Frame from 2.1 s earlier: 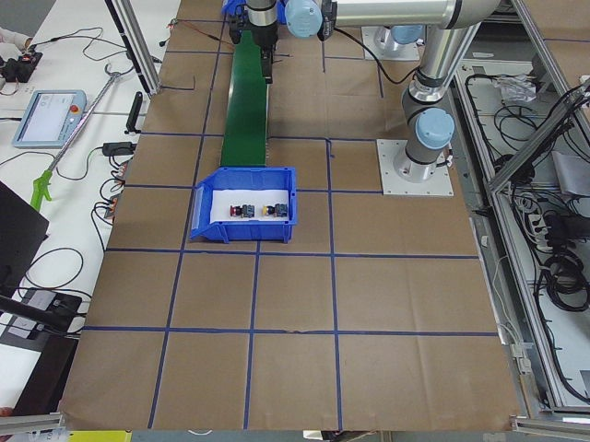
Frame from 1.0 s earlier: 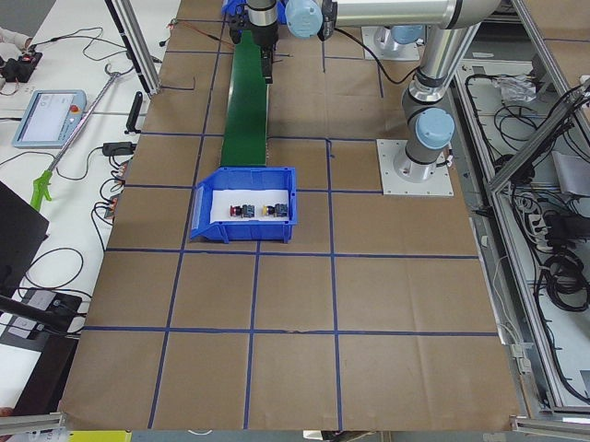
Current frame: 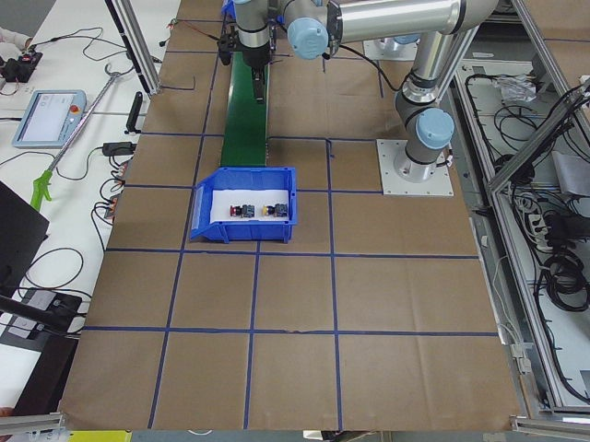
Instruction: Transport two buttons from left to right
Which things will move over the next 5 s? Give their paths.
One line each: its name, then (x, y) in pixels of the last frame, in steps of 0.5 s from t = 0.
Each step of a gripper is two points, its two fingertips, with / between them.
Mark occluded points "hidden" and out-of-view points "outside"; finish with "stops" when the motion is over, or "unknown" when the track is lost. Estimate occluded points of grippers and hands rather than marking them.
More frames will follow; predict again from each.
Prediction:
yellow push button: (275, 211) (275, 211) (275, 211) (275, 211) (275, 211) (275, 211) (275, 210) (275, 206) (276, 201) (274, 192) (264, 167)
robot's left gripper: (261, 103)/(261, 83) (259, 135)/(260, 112) (263, 176)/(266, 151) (266, 191)/(270, 165) (268, 202)/(272, 178) (271, 210)/(274, 187) (270, 221)/(273, 198) (271, 221)/(273, 200) (273, 214)/(274, 203) (274, 201)/(274, 191) (263, 186)/(264, 176)

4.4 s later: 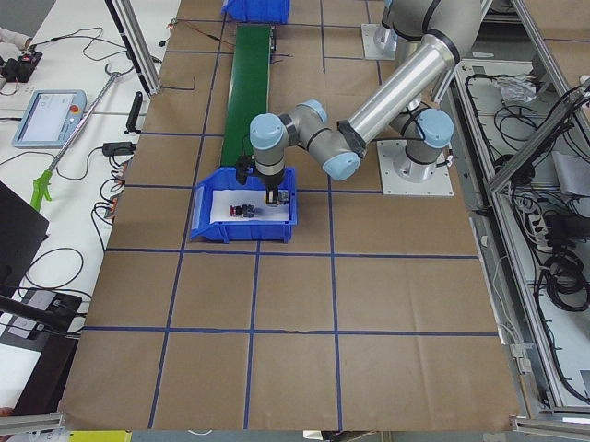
yellow push button: (277, 197) (266, 172) (255, 147) (245, 125) (244, 128) (243, 132) (243, 132) (243, 127) hidden hidden hidden
robot's left gripper: (274, 205)/(274, 195) (266, 190)/(267, 180) (250, 159)/(252, 150) (243, 130)/(245, 122) (240, 133)/(242, 125) (240, 138)/(242, 131) (238, 139)/(241, 123) (237, 126)/(241, 108) (245, 114)/(249, 96) (242, 130)/(246, 110) (242, 171)/(246, 149)

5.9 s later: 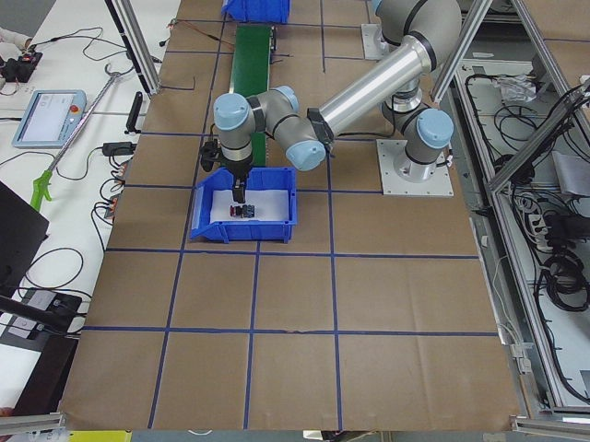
yellow push button: hidden (245, 102) (245, 98) (245, 94) (245, 90) (246, 86) hidden hidden hidden hidden hidden
red push button: (242, 211) (242, 211) (242, 211) (242, 211) (242, 211) (239, 209) (237, 194) (236, 173) (234, 146) (237, 127) (240, 125)
robot's left gripper: (242, 202)/(245, 178) (242, 210)/(245, 187) (245, 218)/(248, 196) (242, 221)/(246, 199) (242, 220)/(245, 203) (240, 217)/(242, 206) (235, 203)/(237, 192) (239, 180)/(241, 168) (235, 154)/(237, 144) (238, 128)/(240, 119) (243, 133)/(244, 124)
robot's right gripper: outside outside outside outside outside outside outside outside outside (269, 8)/outside (261, 18)/(266, 8)

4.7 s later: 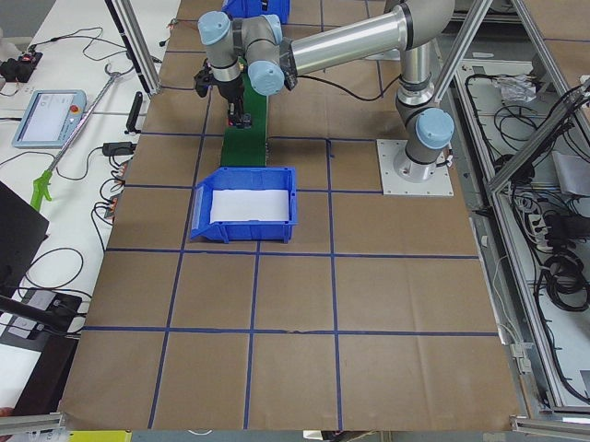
red push button: (239, 121) (240, 128) (241, 136) (242, 142) (243, 138) (243, 134) (243, 129) (244, 125) (244, 120) (244, 116) (245, 112)
robot's left gripper: (241, 128)/(242, 118) (243, 138)/(244, 129) (243, 148)/(244, 140) (242, 149)/(244, 137) (240, 143)/(243, 125) (253, 126)/(256, 107) (273, 100)/(276, 82) (279, 94)/(281, 76) (279, 89)/(281, 71) stops
robot's right gripper: (265, 11)/outside (259, 23)/(264, 13) (260, 28)/(266, 18) (254, 31)/(260, 22) (246, 35)/(252, 26) (245, 41)/(250, 32) (247, 47)/(252, 37) (249, 51)/(253, 42) (251, 42)/(252, 37) outside outside

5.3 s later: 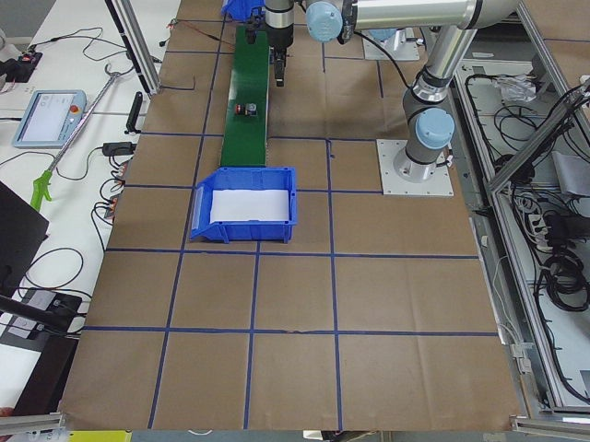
red push button: (245, 110) (246, 105) (246, 101) (246, 97) (247, 94) (247, 90) (247, 86) (248, 82) (248, 77) (248, 73) (249, 70)
robot's right gripper: outside outside outside (272, 4)/outside (273, 5)/outside (272, 3)/outside outside outside outside outside (270, 1)/outside

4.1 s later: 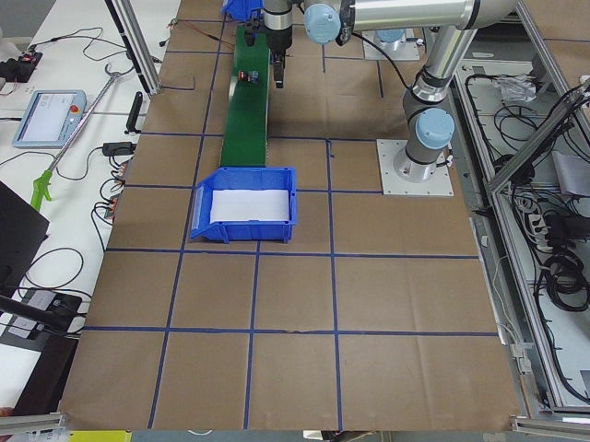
red push button: (248, 76) (248, 73) (249, 69) (249, 65) (250, 61) (250, 57) (250, 52) (251, 47) (251, 41) (252, 38) hidden
robot's right gripper: outside outside (270, 3)/outside (266, 12)/(268, 3) (254, 18)/(257, 8) (254, 32)/(255, 23) (251, 42)/(252, 34) (252, 51)/(254, 42) (256, 49)/(257, 43) (255, 36)/(256, 31) outside

